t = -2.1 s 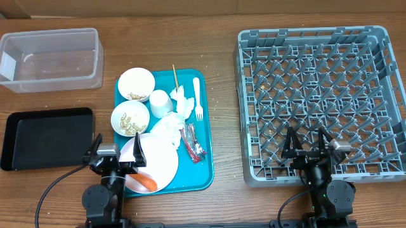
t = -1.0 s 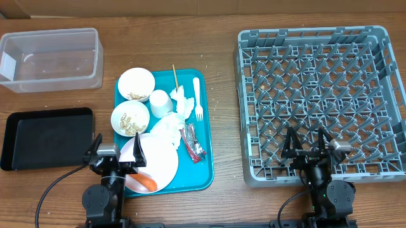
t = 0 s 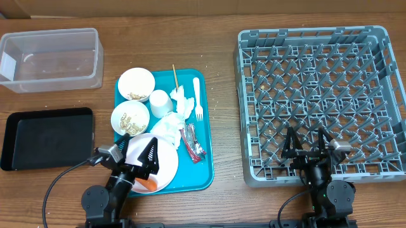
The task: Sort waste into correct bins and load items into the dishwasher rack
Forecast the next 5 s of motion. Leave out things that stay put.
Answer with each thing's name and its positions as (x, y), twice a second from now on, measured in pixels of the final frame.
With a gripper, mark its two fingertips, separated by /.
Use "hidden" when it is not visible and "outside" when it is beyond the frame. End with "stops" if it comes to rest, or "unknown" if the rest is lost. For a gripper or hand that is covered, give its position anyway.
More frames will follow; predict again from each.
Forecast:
robot's left gripper: (129, 135)/(155, 138) (141, 141)/(165, 151) (130, 137)/(161, 146) (112, 137)/(145, 131) (118, 135)/(148, 125) (131, 131)/(162, 127) (129, 132)/(159, 129) (140, 129)/(149, 128) (143, 127)/(149, 127) (147, 125)/(149, 125) (148, 124)/(148, 124)

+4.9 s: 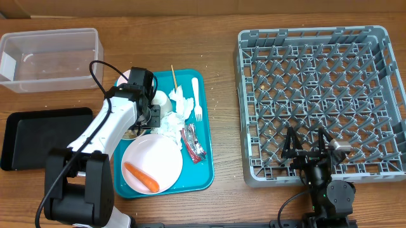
white bowl: (131, 122) (108, 123) (84, 124) (60, 125) (59, 122) (58, 120) (59, 120) (59, 120) (63, 116) (60, 125) (91, 133)
robot's left gripper: (148, 124)/(148, 124) (142, 115)/(142, 115) (113, 104)/(113, 104) (68, 108)/(68, 108) (60, 114)/(60, 114) (50, 113)/(50, 113) (38, 121)/(38, 121) (46, 121)/(45, 121) (52, 109)/(52, 109) (60, 117)/(60, 117) (102, 127)/(103, 127)

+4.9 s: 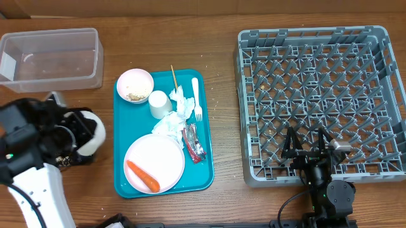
white bowl: (86, 133) (111, 132) (127, 128) (132, 123) stops
robot's left gripper: (95, 123)/(95, 123) (122, 126)/(122, 126) (144, 124)/(144, 124) (144, 121)/(146, 120) (140, 127)/(145, 126) (119, 134)/(139, 127) (116, 167)/(147, 146) (133, 197)/(151, 169) (140, 191)/(157, 164) (139, 202)/(157, 174) (137, 183)/(156, 157)

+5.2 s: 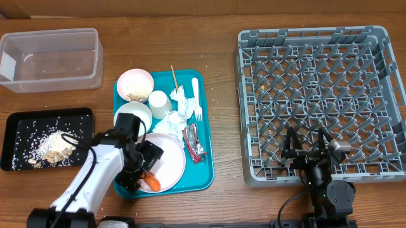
orange carrot: (145, 175) (146, 174) (148, 172) (146, 164) (133, 156) (97, 150) (60, 145) (64, 123) (65, 117) stops
robot's left gripper: (139, 184)/(158, 159) (140, 184)/(160, 160) (145, 179)/(154, 169) (145, 181)/(150, 176) (137, 153)/(142, 148) (70, 138)/(72, 131) (54, 147)/(55, 139) (53, 154)/(57, 134) (62, 134)/(70, 109) (94, 114)/(115, 89) (103, 117)/(123, 97)

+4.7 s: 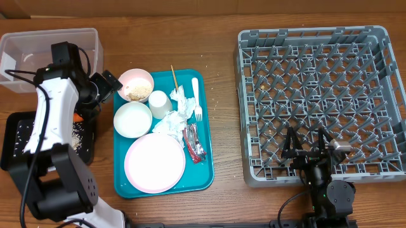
pink bowl: (135, 86) (135, 86) (135, 86) (135, 86) (135, 86) (136, 86) (137, 86) (139, 85) (139, 81) (124, 75) (77, 100)
robot's left gripper: (99, 111)/(120, 89) (101, 112)/(123, 92) (115, 91)/(138, 76) (112, 92)/(135, 76) (116, 97)/(137, 83) (119, 98)/(135, 88) (122, 97)/(133, 90) (126, 95)/(129, 93) (125, 89)/(125, 89) (112, 80)/(112, 80) (62, 107)/(62, 107)

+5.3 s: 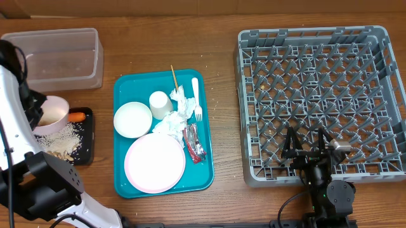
pink bowl: (49, 115) (34, 129) hidden hidden hidden hidden hidden hidden (14, 134) (48, 92) (101, 57)
robot's left gripper: (33, 129)/(33, 129) (13, 151)/(13, 151) (13, 160)/(13, 159) outside outside outside outside outside (0, 124)/(0, 124) (25, 109)/(25, 109) (106, 64)/(106, 64)

